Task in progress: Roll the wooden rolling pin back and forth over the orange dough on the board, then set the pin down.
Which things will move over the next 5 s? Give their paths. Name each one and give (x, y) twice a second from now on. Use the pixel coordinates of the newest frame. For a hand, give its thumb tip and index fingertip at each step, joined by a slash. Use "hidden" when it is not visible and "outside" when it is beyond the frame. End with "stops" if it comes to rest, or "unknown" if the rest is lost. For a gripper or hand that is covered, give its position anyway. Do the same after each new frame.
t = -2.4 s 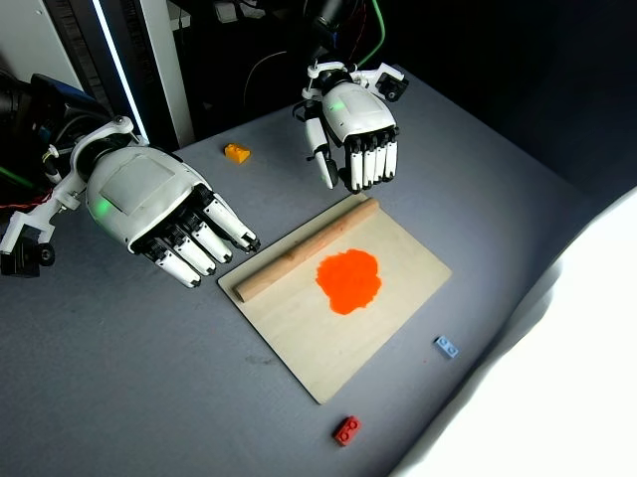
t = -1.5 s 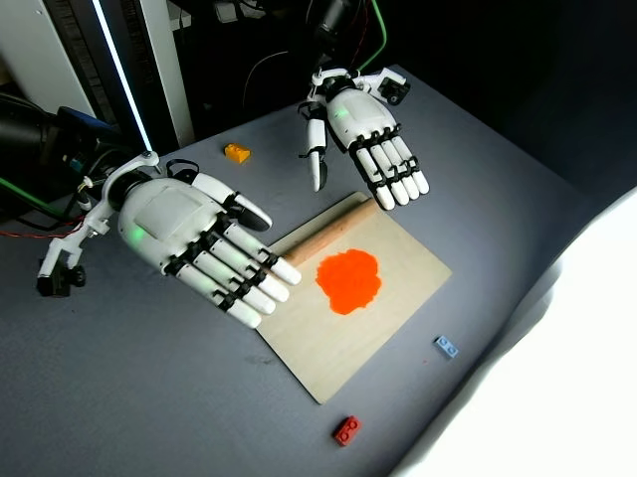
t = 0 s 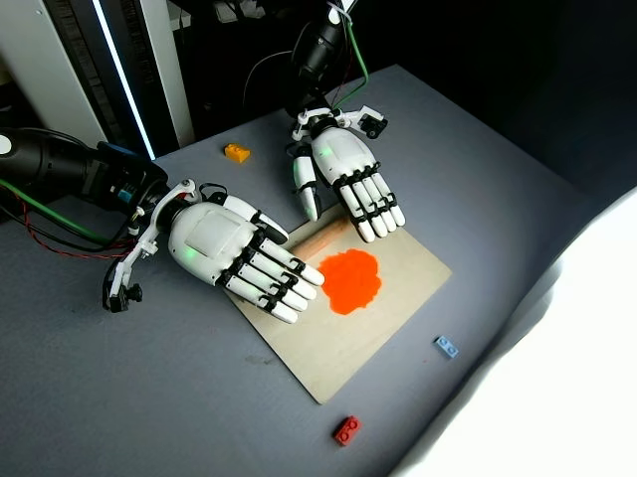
wooden rolling pin: (308, 249) (308, 249) (308, 249) (310, 251) (313, 255) (317, 259) (322, 263) (326, 267) (328, 269) (332, 273) (335, 278)
left robot hand: (287, 240)/(322, 281) (287, 243)/(323, 285) (288, 246)/(324, 288) (290, 249)/(326, 291) (295, 250)/(330, 291) (302, 255)/(338, 296) (305, 261)/(342, 304) (310, 266)/(346, 311) (312, 270)/(349, 315) (314, 274)/(352, 320) (316, 278)/(353, 326)
right robot hand: (315, 220)/(369, 241) (313, 225)/(369, 245) (312, 230)/(368, 250) (313, 235)/(368, 256) (315, 239)/(371, 261) (319, 242)/(375, 264) (323, 246)/(380, 269) (324, 250)/(383, 274) (326, 254)/(386, 278) (331, 258)/(392, 282) (336, 262)/(398, 286)

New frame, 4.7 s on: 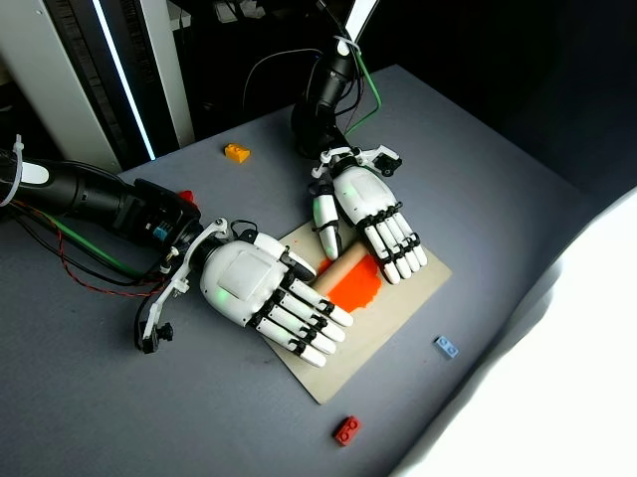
wooden rolling pin: (333, 275) (336, 279) (341, 284) (343, 288) (346, 292) (349, 295) (352, 299) (354, 301) (357, 303) (361, 307) (364, 311)
left robot hand: (316, 275)/(352, 322) (317, 279)/(353, 328) (319, 283)/(355, 332) (323, 287)/(360, 337) (328, 292)/(366, 343) (333, 296)/(372, 349) (336, 299)/(376, 353) (337, 301)/(376, 355) (338, 302)/(377, 357) stops
right robot hand: (333, 259)/(395, 283) (337, 263)/(399, 287) (342, 267)/(404, 291) (345, 270)/(408, 294) (348, 273)/(412, 298) (351, 277)/(415, 301) (355, 279)/(421, 304) (361, 282)/(427, 307) (366, 284)/(433, 309) (372, 288)/(438, 312) (377, 292)/(443, 315)

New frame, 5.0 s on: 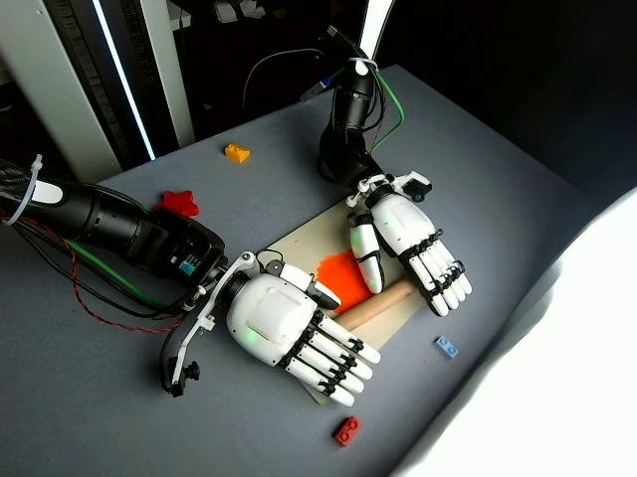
wooden rolling pin: (364, 311) (366, 312) (366, 313) (366, 314) (367, 317) (367, 319) (364, 315) (361, 311) (357, 306) (352, 298) (347, 292)
left robot hand: (339, 304)/(379, 360) (340, 306)/(380, 362) (341, 306)/(379, 362) (342, 306)/(377, 362) (344, 303)/(376, 358) (342, 299)/(374, 354) (338, 297)/(370, 352) (336, 295)/(367, 349) (334, 289)/(367, 342) (329, 283)/(360, 334) (322, 278)/(354, 328)
right robot hand: (377, 292)/(443, 315) (384, 290)/(450, 313) (388, 290)/(452, 314) (391, 291)/(450, 316) (389, 292)/(445, 319) (386, 293)/(440, 320) (383, 289)/(435, 316) (380, 281)/(431, 307) (375, 274)/(427, 298) (370, 267)/(421, 291) (365, 261)/(416, 285)

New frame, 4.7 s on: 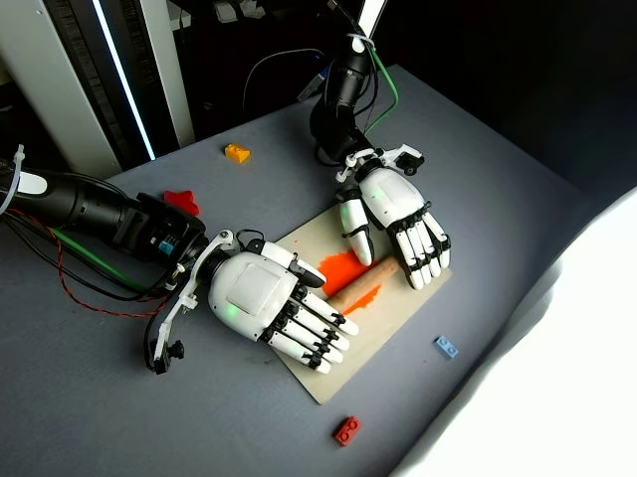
wooden rolling pin: (349, 295) (345, 290) (340, 284) (336, 280) (331, 275) (326, 269) (322, 264) (318, 259) stops
left robot hand: (325, 281)/(357, 332) (320, 276)/(352, 325) (315, 271)/(348, 319) (311, 267)/(345, 314) (308, 264)/(341, 312) (304, 262)/(337, 308) (300, 259)/(333, 305) (297, 256)/(330, 301) (295, 254)/(327, 299) (295, 254)/(327, 299) (303, 254)/(336, 301)
right robot hand: (367, 264)/(418, 288) (364, 259)/(415, 283) (359, 253)/(410, 276) (354, 245)/(404, 268) (350, 239)/(399, 262) (348, 234)/(397, 258) (347, 231)/(396, 255) (346, 227)/(396, 251) (345, 226)/(394, 250) (348, 227)/(400, 252) (355, 221)/(409, 249)

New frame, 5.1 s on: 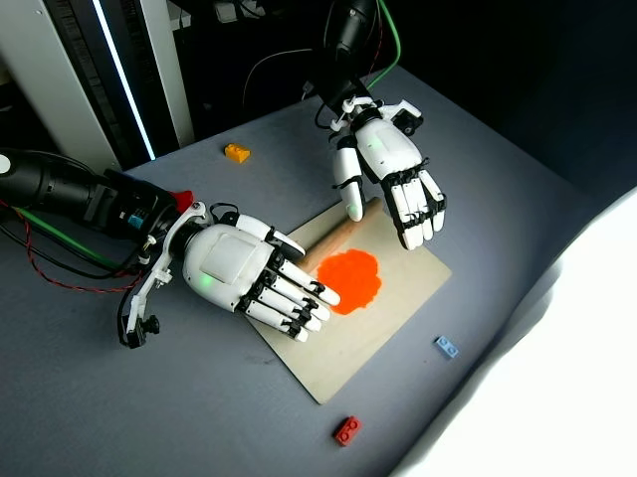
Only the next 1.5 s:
left robot hand: (305, 254)/(338, 301) (315, 252)/(359, 304) (323, 249)/(377, 308) (324, 246)/(386, 311)
right robot hand: (356, 220)/(411, 248) (328, 190)/(375, 234) (294, 163)/(332, 219) (267, 149)/(300, 210)

